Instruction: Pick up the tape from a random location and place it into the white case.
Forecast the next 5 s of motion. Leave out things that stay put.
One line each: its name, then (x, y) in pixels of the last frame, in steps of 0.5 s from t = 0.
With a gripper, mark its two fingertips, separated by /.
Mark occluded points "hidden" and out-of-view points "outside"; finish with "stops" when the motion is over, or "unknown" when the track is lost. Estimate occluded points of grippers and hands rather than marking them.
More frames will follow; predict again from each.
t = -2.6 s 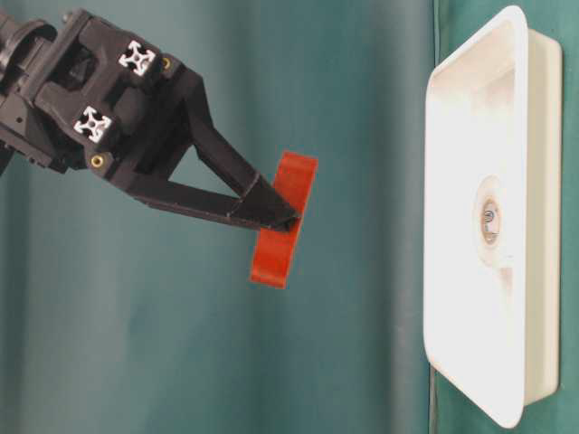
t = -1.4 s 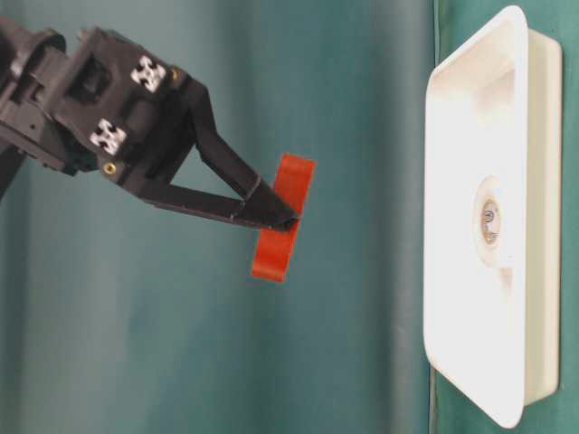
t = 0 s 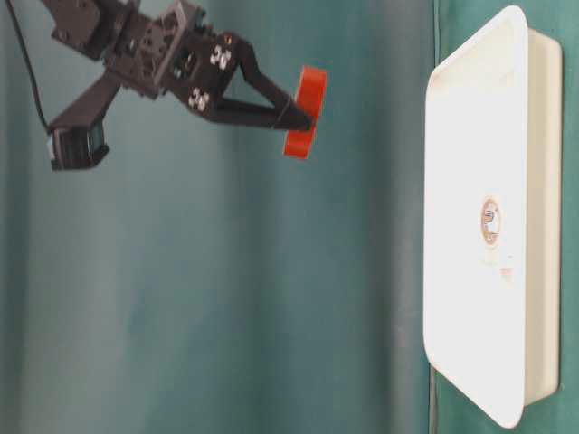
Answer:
red tape roll: (305, 112) (303, 108) (302, 107) (306, 107) (311, 107) (383, 117) (463, 115) (485, 114) (488, 115) (500, 117) (500, 117)
right gripper: (311, 124)/(308, 120) (310, 120)/(306, 116) (309, 118)/(306, 115) (313, 119)/(310, 115) (319, 119)/(316, 116) (395, 129)/(390, 125) (481, 130)/(474, 124) (504, 128)/(497, 122) (506, 128)/(497, 122) (486, 127)/(475, 123) (407, 122)/(401, 120)

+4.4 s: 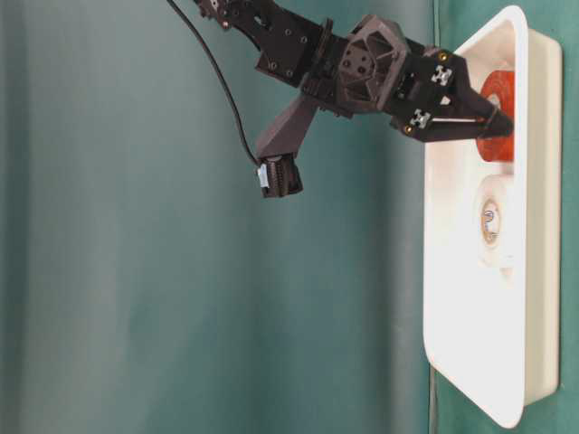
right gripper: (511, 128)/(498, 124) (417, 123)/(410, 121) (386, 124)/(383, 122) (390, 141)/(396, 134) (357, 124)/(365, 113) (291, 60)/(307, 33) outside outside outside outside outside

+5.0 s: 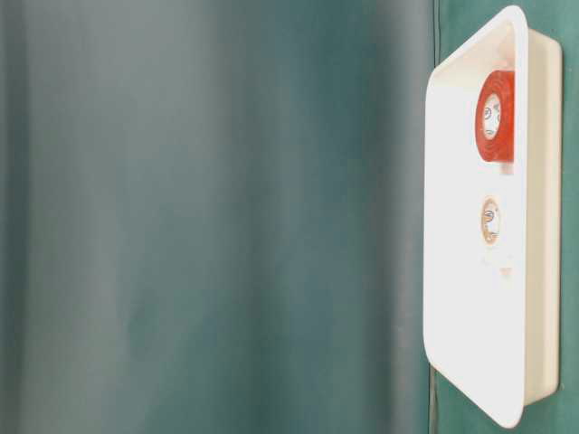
left gripper: outside outside outside (321, 231)/(370, 402) (406, 217)/(481, 391) (503, 202)/(577, 390) (518, 205)/(577, 406) (526, 203)/(577, 407) (548, 203)/(577, 414) (570, 203)/(577, 422) (577, 208)/(577, 432)

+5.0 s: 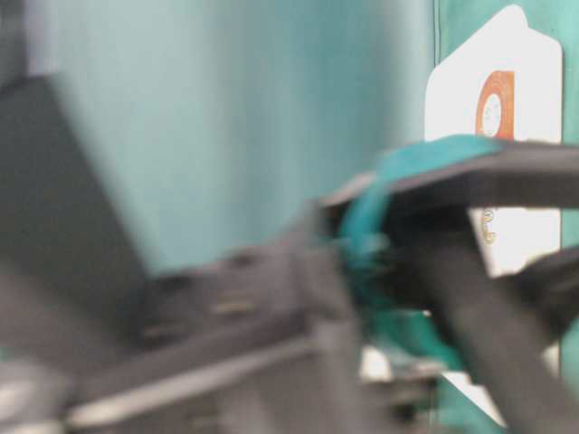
blue tape roll: hidden hidden hidden hidden hidden hidden hidden (577, 303) (440, 331) (169, 357) (114, 363)
left gripper: (577, 208)/(577, 432) outside outside outside outside outside outside (577, 267)/(577, 362) (496, 270)/(520, 365) (286, 293)/(302, 388) (242, 301)/(254, 395)

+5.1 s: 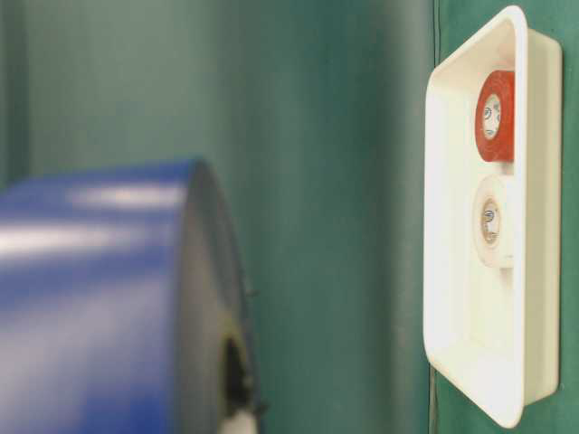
blue tape roll: (114, 363) (120, 382) (131, 372) (176, 300) (222, 208) (233, 219) (241, 232) (254, 270) (259, 286) (261, 296) (262, 299)
left gripper: (242, 301)/(253, 396) (249, 315)/(260, 412) (250, 307)/(260, 396) (242, 256)/(250, 296) (242, 204)/(249, 215) (243, 218)/(248, 225) (248, 233)/(252, 239) (261, 270)/(264, 275) (265, 285)/(269, 291) (267, 295)/(271, 300) (268, 298)/(271, 304)

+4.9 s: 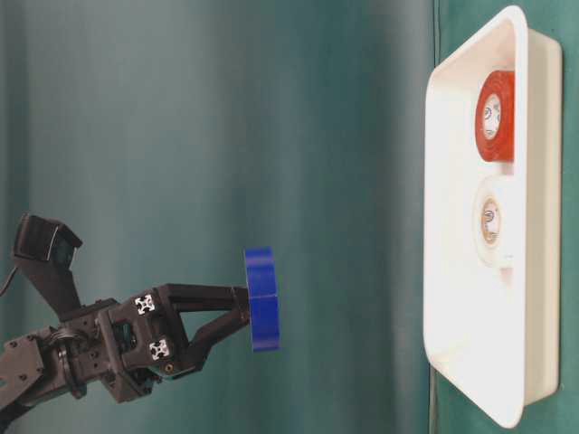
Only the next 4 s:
blue tape roll: (262, 299) (262, 299) (312, 307) (440, 323) (474, 326) (502, 321) (509, 320) stops
left gripper: (268, 298)/(271, 304) (268, 298)/(271, 304) (316, 306)/(321, 311) (445, 321)/(452, 327) (478, 325)/(486, 330) (481, 315)/(483, 320) (457, 312)/(459, 317) (402, 310)/(406, 314) (348, 307)/(353, 311)

